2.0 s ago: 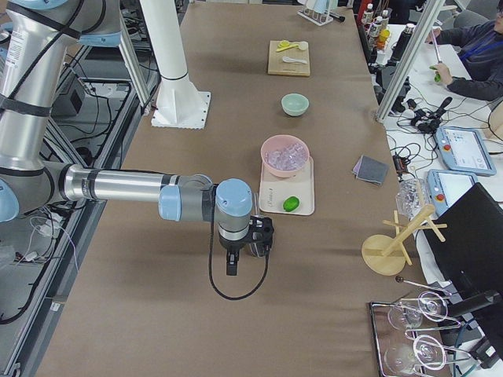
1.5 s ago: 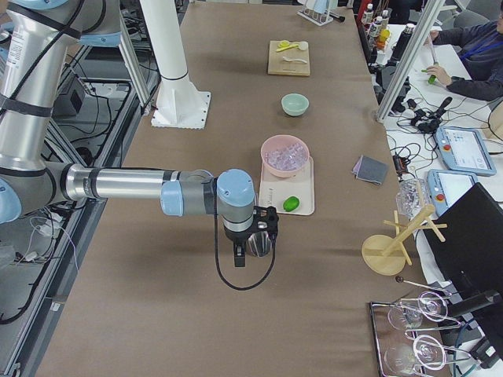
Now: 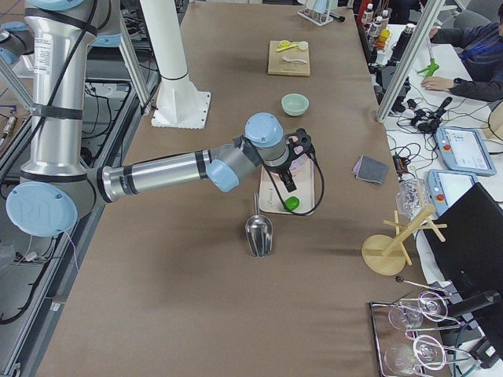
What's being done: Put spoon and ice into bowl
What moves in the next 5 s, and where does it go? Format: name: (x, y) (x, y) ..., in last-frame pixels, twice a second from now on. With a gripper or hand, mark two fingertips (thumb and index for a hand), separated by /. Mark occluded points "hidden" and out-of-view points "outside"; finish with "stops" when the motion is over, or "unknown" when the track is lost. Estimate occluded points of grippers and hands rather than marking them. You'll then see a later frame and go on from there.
white spoon: (294, 60) (294, 60) (294, 60) (294, 60) (294, 60) (294, 60) (295, 60) (298, 62) (298, 73) (298, 84) (296, 95)
hand on the right: (429, 77)/(421, 82) (430, 75)/(422, 79) (431, 73)/(423, 77) (432, 72)/(424, 75) (433, 71)/(425, 75) (434, 70)/(425, 74) (435, 70)/(426, 73) (435, 68)/(428, 72) stops
robot's left gripper: outside (299, 12)/(292, 16) (300, 34)/(296, 40) (298, 47)/(296, 55) (296, 54)/(294, 62) (296, 59)/(295, 63) (296, 60)/(295, 62) (300, 61)/(300, 63) (303, 70)/(304, 71) (301, 85)/(302, 86) (297, 96)/(298, 97)
robot's right gripper: (280, 164)/(291, 186) (289, 143)/(297, 162) (289, 141)/(293, 158) (287, 139)/(288, 155) (286, 138)/(287, 154) stops

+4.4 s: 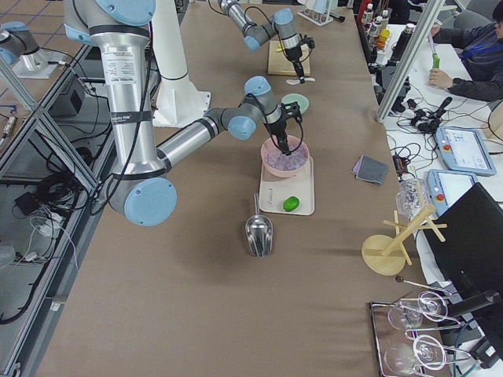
white spoon: (299, 81) (297, 94) (297, 97) (298, 100) stops
clear ice cube: (273, 163) (273, 163) (273, 163) (273, 163) (273, 163) (273, 163) (272, 163) (272, 162) (274, 156) (282, 138) (288, 120)
robot's left gripper: (302, 80)/(303, 81) (299, 94)/(300, 95) (295, 96)/(296, 98) (292, 75)/(292, 83) (297, 56)/(295, 65) (298, 55)/(295, 63) (298, 55)/(295, 63) (297, 55)/(295, 63) (297, 55)/(295, 63) (303, 44)/(300, 52) (314, 12)/(308, 20)
robot's right gripper: (285, 138)/(289, 154) (285, 136)/(289, 151) (283, 135)/(286, 151) (282, 140)/(285, 155) (276, 150)/(279, 162) (273, 156)/(275, 164) (271, 158)/(272, 163) (270, 158)/(272, 163) (272, 157)/(273, 160) (282, 136)/(283, 139) (286, 115)/(287, 118)

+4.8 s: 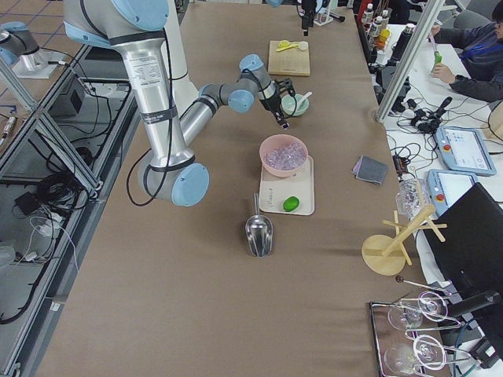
clear ice cube: (286, 127) (290, 111) (293, 102) (293, 103) (293, 106) (292, 108) hidden hidden hidden hidden (292, 108)
robot's left gripper: (311, 26)/(306, 34) (312, 2)/(307, 8) outside/(303, 5) (302, 1)/(298, 7) (301, 1)/(297, 7) (296, 0)/(293, 7) outside outside stops
robot's right gripper: (285, 124)/(286, 127) (288, 107)/(289, 109) (294, 99)/(294, 102) (292, 100)/(292, 103) (291, 97)/(291, 104) (296, 90)/(294, 102) (301, 93)/(299, 107) (305, 117)/(306, 133) (293, 169)/(298, 189) (257, 217)/(261, 242) (229, 237)/(229, 263)

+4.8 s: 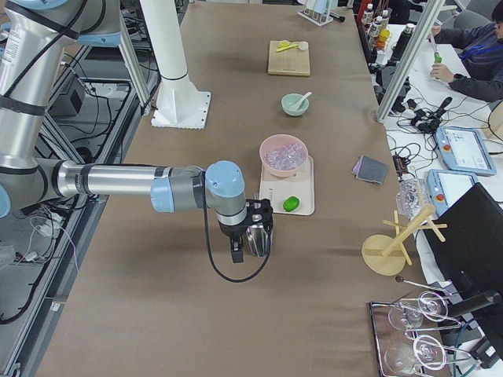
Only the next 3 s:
robot's right gripper: (238, 231)/(240, 258) (226, 239)/(225, 266) stops

